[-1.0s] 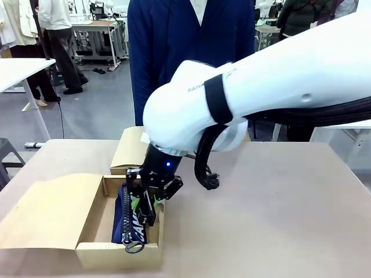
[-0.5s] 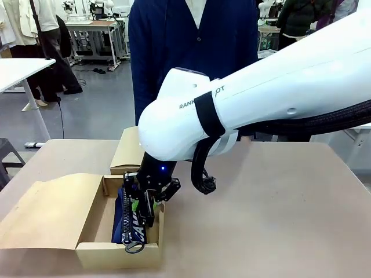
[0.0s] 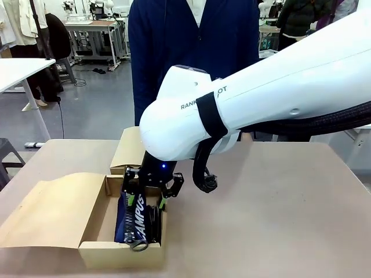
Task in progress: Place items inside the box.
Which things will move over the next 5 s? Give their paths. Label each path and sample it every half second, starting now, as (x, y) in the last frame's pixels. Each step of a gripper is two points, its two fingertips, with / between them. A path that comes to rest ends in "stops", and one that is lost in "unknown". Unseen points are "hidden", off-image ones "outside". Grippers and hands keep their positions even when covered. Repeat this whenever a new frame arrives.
black-framed glasses: (137, 236) (146, 234) (150, 233) stops
robot's left gripper: outside outside outside outside outside outside outside (47, 121)/(49, 140) (61, 153)/(59, 142) (62, 156)/(62, 146) outside/(7, 164)
robot's right gripper: (158, 206)/(131, 203) (164, 203)/(131, 199) (221, 187)/(189, 182) (329, 178)/(321, 160) outside outside outside stops

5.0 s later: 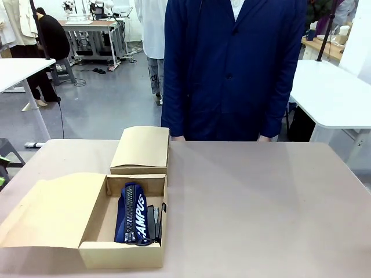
black stapler: (154, 223) (154, 223) (155, 223) (158, 223) (161, 223) (161, 223) hidden hidden hidden hidden hidden
cardboard box with hinged lid: (95, 220) (95, 220) (98, 218) (105, 214) (112, 209) (130, 212) (137, 217) stops
navy CAMPUS pencil case: (132, 214) (132, 214) (133, 214) (137, 215) (140, 215) (140, 215) hidden hidden hidden hidden hidden
black-framed glasses: (150, 233) (150, 233) (151, 233) (155, 233) (158, 233) stops
robot's left gripper: outside/(7, 164) outside/(2, 179) (20, 211)/(31, 190) (28, 203)/(46, 181) (41, 191)/(67, 166) (100, 197)/(121, 172) (131, 200)/(142, 176) (141, 207)/(149, 182) (115, 192)/(126, 173) (3, 153)/(31, 163) (2, 142)/(27, 157)

